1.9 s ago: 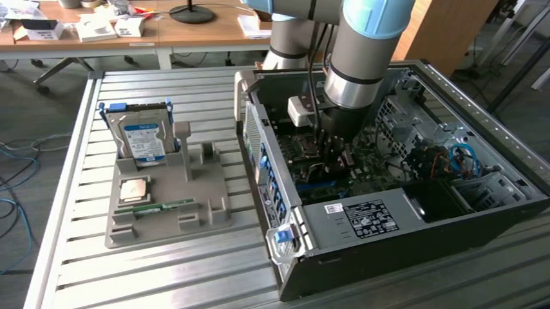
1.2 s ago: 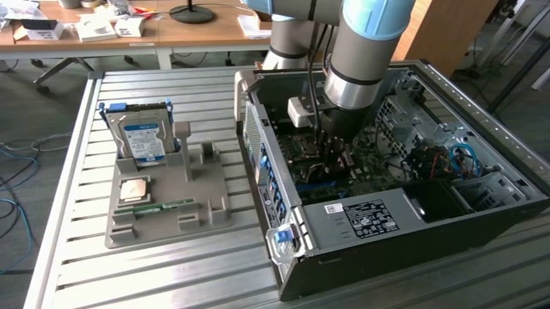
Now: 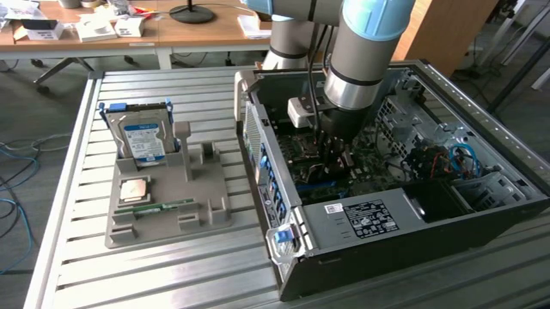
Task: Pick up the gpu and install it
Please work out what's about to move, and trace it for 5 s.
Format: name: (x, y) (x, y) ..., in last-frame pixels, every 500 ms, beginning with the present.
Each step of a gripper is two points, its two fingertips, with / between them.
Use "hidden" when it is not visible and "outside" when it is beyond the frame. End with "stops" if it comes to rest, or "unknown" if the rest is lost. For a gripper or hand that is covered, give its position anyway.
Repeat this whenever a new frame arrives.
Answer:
gripper: (321, 168)/(324, 174) (321, 168)/(324, 174) (321, 167)/(324, 174) (320, 166)/(325, 176) (321, 165)/(326, 174) (322, 161)/(327, 171) (324, 156)/(329, 166) (325, 151)/(330, 161) (327, 146)/(332, 156) (328, 142)/(334, 152) (329, 138)/(335, 148)

